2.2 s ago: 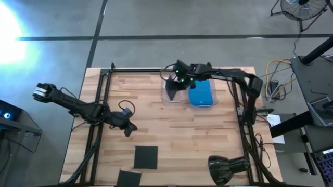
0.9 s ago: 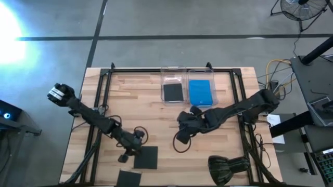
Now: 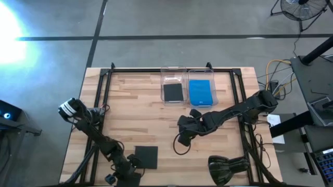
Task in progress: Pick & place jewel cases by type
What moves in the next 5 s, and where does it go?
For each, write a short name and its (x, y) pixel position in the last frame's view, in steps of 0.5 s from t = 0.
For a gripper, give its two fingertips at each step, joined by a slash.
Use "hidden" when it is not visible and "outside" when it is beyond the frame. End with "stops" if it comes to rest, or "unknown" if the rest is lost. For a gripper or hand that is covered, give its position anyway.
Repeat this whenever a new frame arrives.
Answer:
black jewel case: (146, 157) (151, 137) (154, 126) (154, 126) (153, 125) (151, 124) (152, 120) (154, 112) (174, 87) (173, 90) (172, 91)
black jewel case: (128, 182) (138, 162) (139, 152) stops
robot's left gripper: (127, 181)/(125, 183) (138, 159)/(137, 161) (141, 129)/(141, 131) (141, 124)/(141, 126) (142, 130)/(142, 132) (138, 131)/(139, 133) (142, 131)/(142, 132) (136, 127)/(136, 128) (139, 124)/(139, 125) (140, 126)/(140, 127) (136, 136)/(136, 138)
robot's right gripper: (181, 129)/(183, 126) (181, 129)/(183, 126) (167, 135)/(171, 133) (163, 136)/(170, 134) (157, 135)/(164, 134) (152, 127)/(158, 125) (149, 127)/(154, 126) (160, 116)/(161, 116) (182, 88)/(182, 88) (177, 85)/(179, 82) (171, 83)/(174, 79)

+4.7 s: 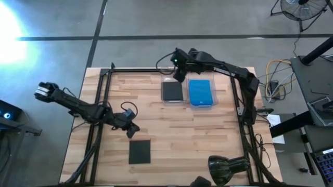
black jewel case: (139, 152) (139, 152) (139, 152) (139, 152) (139, 154) (139, 155) (140, 155) (143, 151) (146, 146) (147, 148) (147, 149)
robot's left gripper: (139, 128)/(140, 129) (129, 145)/(129, 147) (139, 133)/(140, 135) (139, 136)/(140, 138) (137, 142)/(137, 144) (131, 141)/(132, 142) (136, 142)/(136, 144) (133, 145)/(134, 147) (134, 141)/(135, 143) (135, 142)/(136, 143) (135, 150)/(135, 151)
robot's right gripper: (181, 69)/(185, 64) (169, 108)/(172, 103) (144, 149)/(147, 148) (145, 167)/(147, 164) (149, 157)/(150, 153) (148, 162)/(149, 158) (143, 166)/(143, 162) (151, 153)/(151, 149) (153, 145)/(156, 141) (156, 151)/(162, 147) (153, 151)/(159, 146)

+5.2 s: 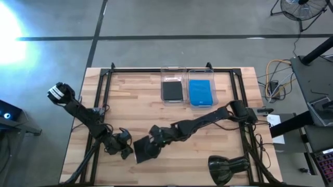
black jewel case: (145, 149) (145, 152) (155, 114) (161, 105) (167, 96) (173, 87) stops
robot's left gripper: (132, 151)/(133, 152) (135, 149)/(136, 150) (134, 155)/(135, 156) (138, 147)/(139, 148) (138, 145)/(139, 147) (139, 142)/(140, 143) (146, 129)/(147, 130) (133, 113)/(131, 115) (134, 116)/(132, 118) (131, 106)/(129, 107) (135, 115)/(135, 116)
robot's right gripper: (147, 150)/(151, 144) (146, 151)/(150, 147) (156, 117)/(156, 117) (177, 80)/(177, 80) (175, 85)/(177, 80) (187, 82)/(193, 76) (198, 115)/(204, 110) (213, 110)/(216, 101) (206, 129)/(203, 120) (210, 111)/(209, 104) (205, 116)/(205, 110)

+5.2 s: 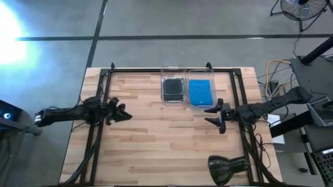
robot's right gripper: (204, 118)/(204, 112) (207, 120)/(207, 114) (212, 99)/(213, 94) (212, 99)/(214, 94) (212, 101)/(213, 96) (214, 121)/(213, 113) stops

